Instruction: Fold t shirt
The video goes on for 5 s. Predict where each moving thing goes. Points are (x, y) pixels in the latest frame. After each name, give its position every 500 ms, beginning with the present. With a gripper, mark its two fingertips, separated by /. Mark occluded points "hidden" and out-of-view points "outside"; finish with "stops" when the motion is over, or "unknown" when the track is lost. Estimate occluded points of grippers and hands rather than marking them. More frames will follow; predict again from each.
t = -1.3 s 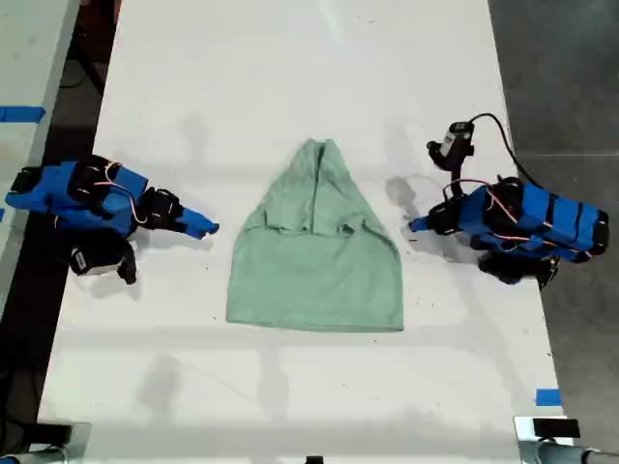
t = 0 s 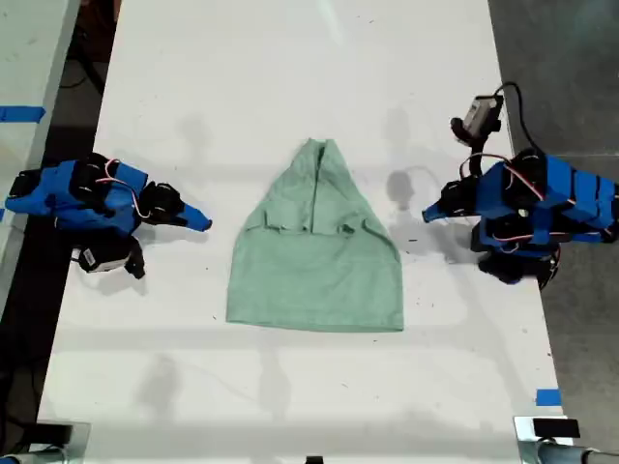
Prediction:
green t-shirt: (316, 254) (316, 254) (318, 255) (322, 256) (323, 256) (311, 255) (304, 255) stops
robot's right gripper: (424, 217)/(426, 217) (407, 257)/(424, 255) (401, 271)/(417, 271) (403, 269)/(406, 269) (371, 258)/(373, 258) (331, 273)/(333, 272) (317, 278)/(332, 272) (355, 248)/(359, 247) (420, 232)/(423, 232) (418, 246)/(420, 245) (415, 250)/(417, 250)

